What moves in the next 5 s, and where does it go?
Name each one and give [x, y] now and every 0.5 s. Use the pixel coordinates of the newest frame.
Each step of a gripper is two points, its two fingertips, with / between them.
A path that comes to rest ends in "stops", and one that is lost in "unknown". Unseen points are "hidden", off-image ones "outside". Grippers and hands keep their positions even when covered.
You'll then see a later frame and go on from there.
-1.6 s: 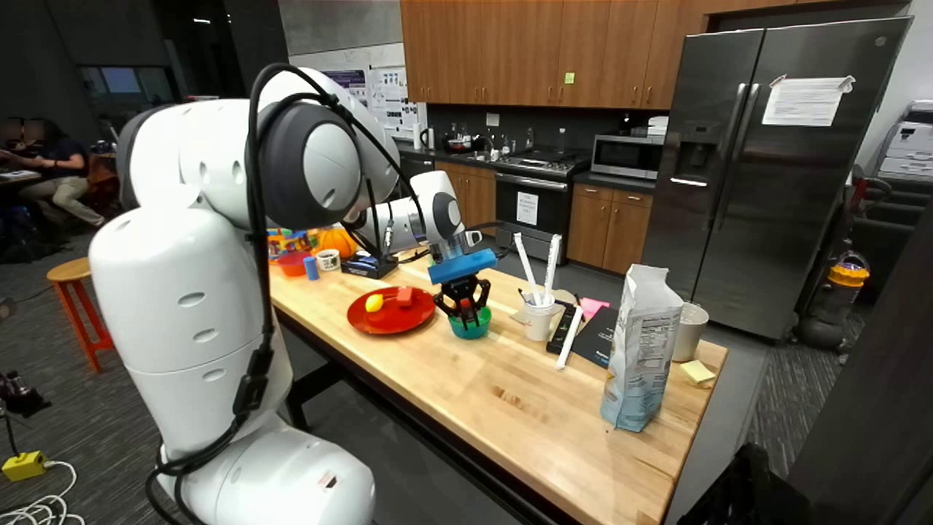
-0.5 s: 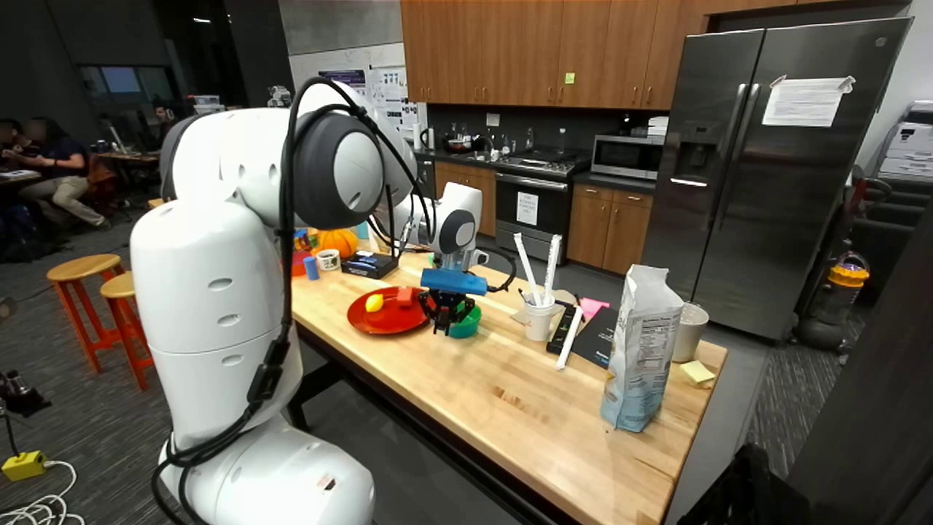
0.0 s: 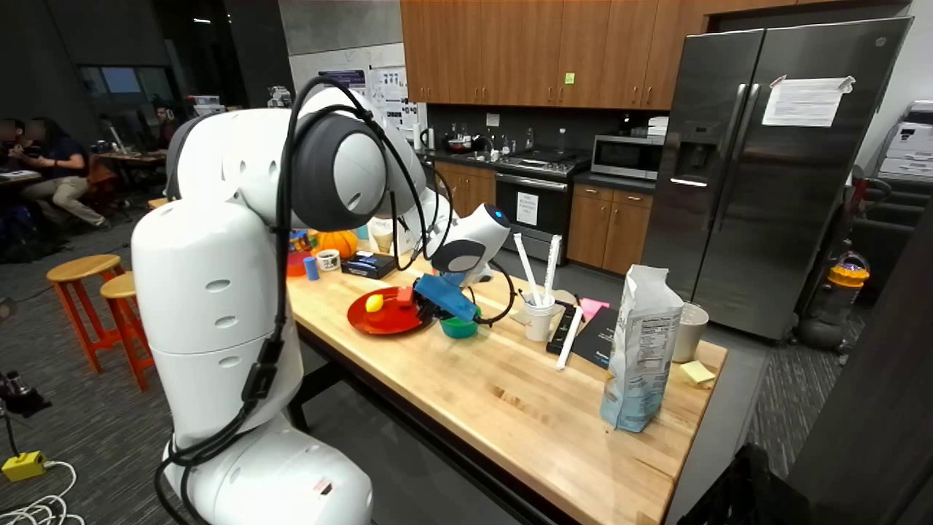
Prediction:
gripper: [425, 321]/[418, 316] [421, 307]/[415, 301] [419, 301]/[413, 295] [413, 324]/[405, 320] [409, 332]/[399, 332] [415, 319]/[406, 322] [421, 311]/[413, 315] [411, 313]/[403, 317] [397, 313]/[389, 316] [381, 314]/[373, 317] [370, 320]/[362, 321]

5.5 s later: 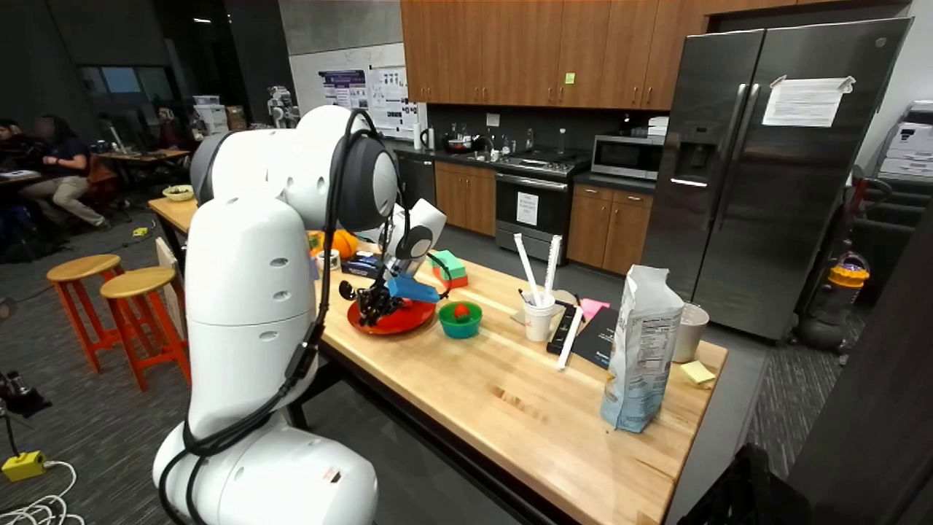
gripper: [369, 326]/[362, 325] [365, 329]/[357, 327] [365, 331]/[358, 329] [379, 335]/[371, 334] [365, 302]/[359, 301] [366, 300]/[359, 298] [365, 312]/[358, 309] [377, 319]/[371, 316] [390, 318]/[383, 316] [390, 325]/[383, 324] [395, 327]/[388, 326]

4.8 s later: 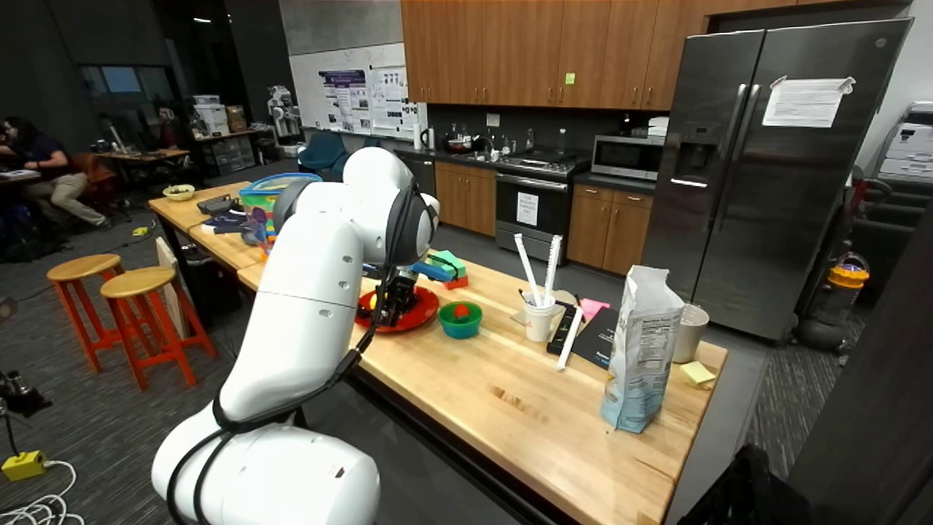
gripper: [392, 327]/[385, 326] [400, 325]/[393, 325] [415, 320]/[409, 321] [438, 315]/[432, 318] [412, 314]/[405, 315] [391, 320]/[384, 319] [401, 335]/[393, 334] [423, 327]/[415, 329] [438, 304]/[431, 308] [438, 299]/[432, 304] [424, 308]/[417, 312]

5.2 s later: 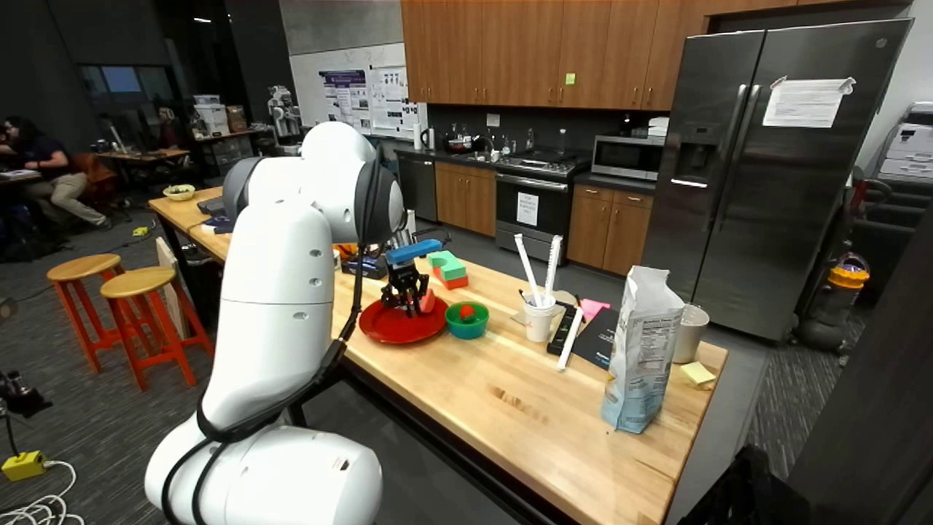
gripper: [419, 314]/[412, 317] [417, 314]/[409, 316] [419, 321]/[411, 324] [430, 330]/[422, 333] [436, 333]/[428, 336] [438, 334]/[430, 337] [439, 328]/[431, 331] [439, 329]/[431, 332] [449, 323]/[440, 327] [460, 326]/[451, 331] [479, 316]/[471, 321]

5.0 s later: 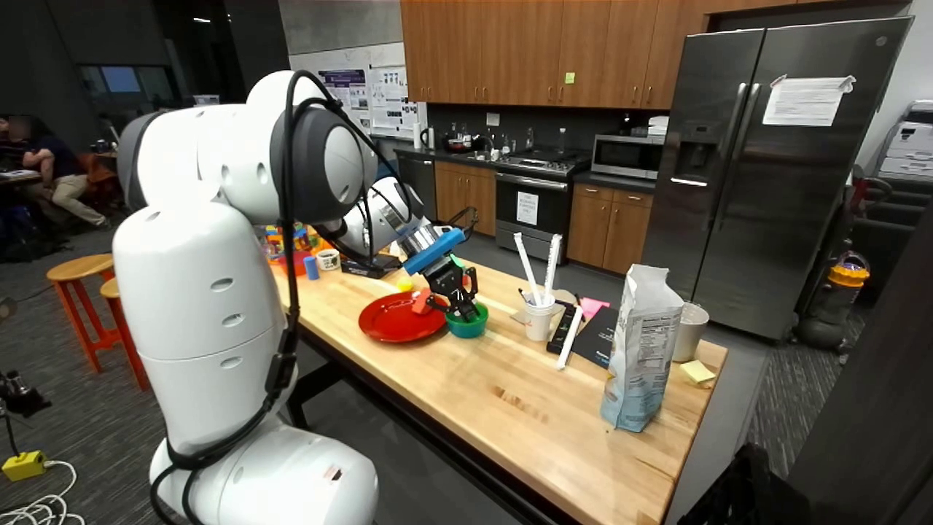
gripper: [479, 316]/[471, 321] [494, 310]/[488, 318] [497, 302]/[492, 310] [494, 295]/[490, 304] [496, 296]/[491, 304] [507, 293]/[503, 302] [506, 296]/[502, 305] [498, 299]/[495, 308] [501, 298]/[498, 306] [498, 303]/[495, 311] [506, 318]/[501, 325]

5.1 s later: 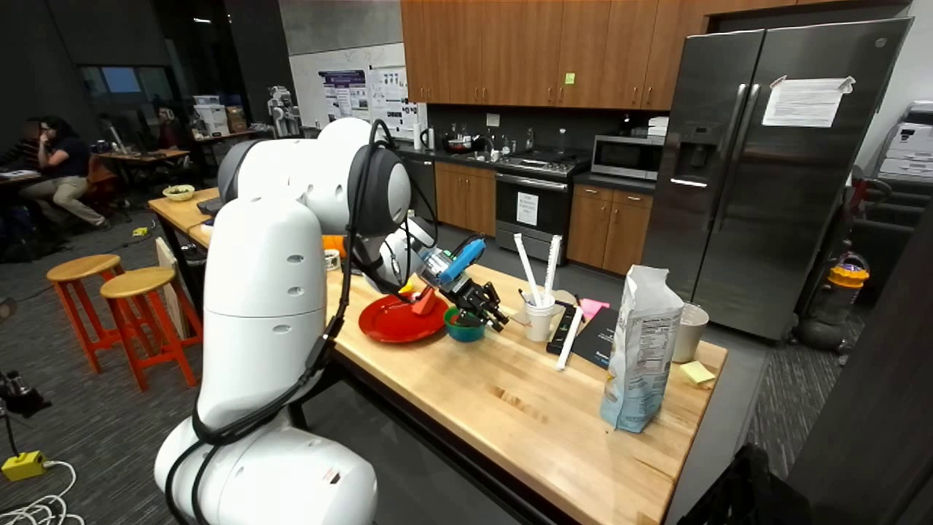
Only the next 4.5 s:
red toy strawberry: hidden hidden [480, 298] [475, 291] [453, 288] [432, 297] [423, 312] [419, 315] [422, 307] [424, 298]
gripper: [507, 322]/[503, 328] [507, 328]/[502, 334] [518, 314]/[512, 320] [520, 293]/[514, 300] [495, 292]/[489, 299] [469, 297]/[464, 304] [464, 313]/[459, 319] [459, 330]/[453, 336] [463, 322]/[458, 327] [470, 290]/[467, 297]

